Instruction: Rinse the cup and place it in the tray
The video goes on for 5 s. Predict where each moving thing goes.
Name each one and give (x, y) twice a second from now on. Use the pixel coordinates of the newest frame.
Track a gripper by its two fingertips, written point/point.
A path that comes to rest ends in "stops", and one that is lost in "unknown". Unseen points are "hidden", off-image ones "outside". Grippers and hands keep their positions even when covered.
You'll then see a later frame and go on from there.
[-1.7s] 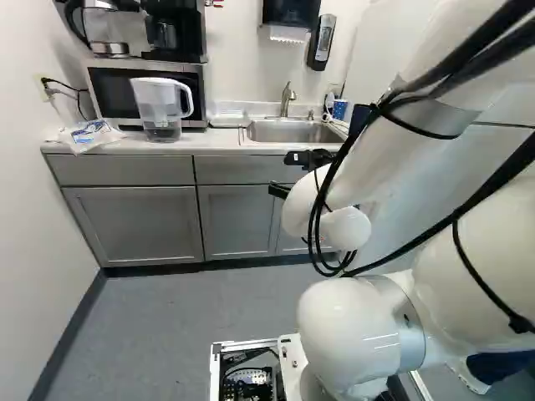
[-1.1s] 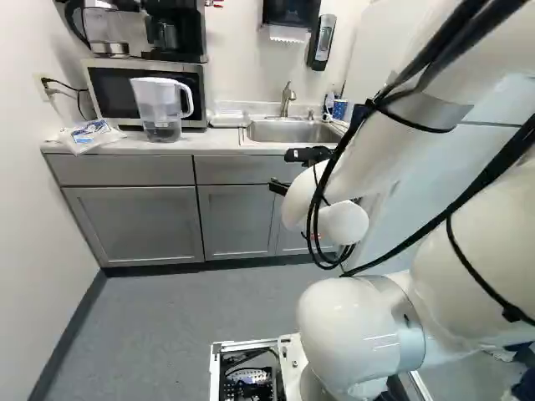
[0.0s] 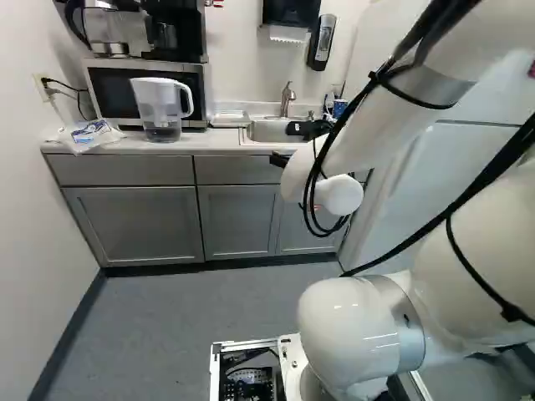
black robot gripper: (274, 155)/(312, 155) (274, 144)/(313, 144) (274, 133)/(313, 133) (274, 123)/(313, 123) (274, 113)/(314, 113) (274, 105)/(314, 105) (274, 97)/(314, 97) (275, 90)/(315, 90) (275, 83)/(316, 83) (276, 77)/(317, 77) (276, 72)/(318, 72)

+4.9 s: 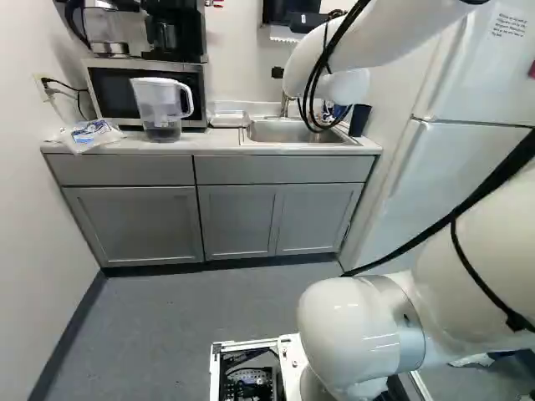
metal faucet lever: hidden hidden hidden (288, 86) (288, 86) (286, 86) (282, 87) (269, 87) (261, 88) stops

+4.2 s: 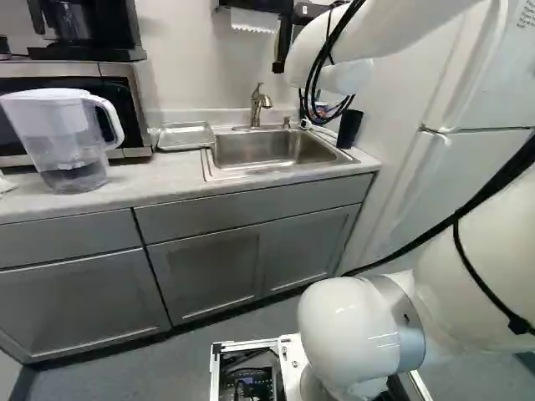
black robot gripper: (277, 68)/(318, 68) (277, 68)/(318, 68) (277, 68)/(318, 68) (276, 68)/(318, 68) (274, 70)/(314, 70) (272, 74)/(309, 74) (270, 78)/(305, 78) (268, 82)/(301, 82) (266, 85)/(298, 84) (264, 88)/(294, 86) (263, 88)/(294, 86)

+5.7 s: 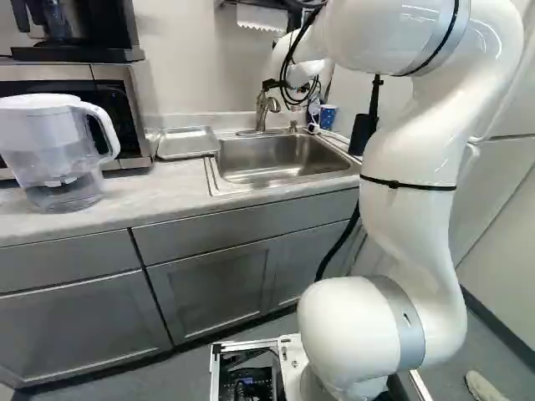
black robot gripper: (265, 86)/(294, 84) (265, 83)/(294, 81) (264, 82)/(294, 80) (264, 81)/(294, 80) (263, 80)/(294, 80) (262, 82)/(295, 81) (260, 86)/(296, 86) (259, 97)/(298, 96) (259, 120)/(301, 118) (262, 139)/(302, 137) (263, 145)/(302, 143)

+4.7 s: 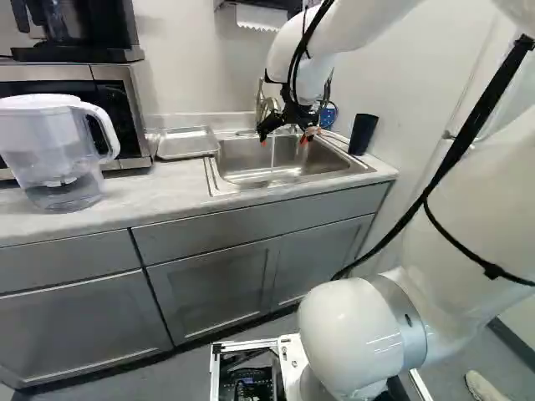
black robot gripper: (263, 145)/(302, 143) (263, 145)/(302, 143) (267, 143)/(307, 143) (273, 138)/(313, 139) (276, 126)/(317, 130) (281, 115)/(322, 121) (287, 107)/(329, 114) (294, 100)/(337, 109) (300, 96)/(344, 104) (304, 92)/(349, 100) (310, 94)/(353, 103)

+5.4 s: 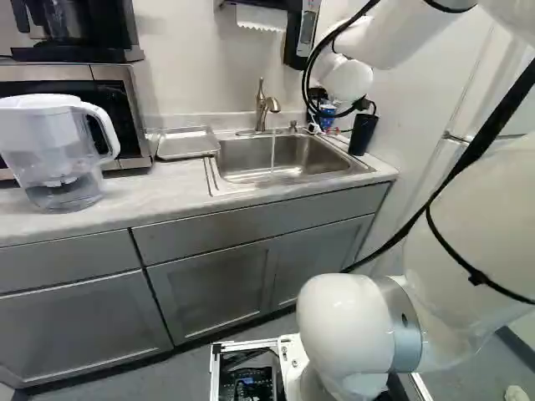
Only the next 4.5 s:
black robot gripper: (315, 99)/(358, 109) (320, 105)/(364, 118) (327, 113)/(369, 127) (334, 120)/(377, 137) (339, 127)/(379, 145) (344, 126)/(382, 144) (348, 127)/(385, 144) (348, 126)/(385, 143) (349, 127)/(380, 141) (351, 129)/(373, 139)

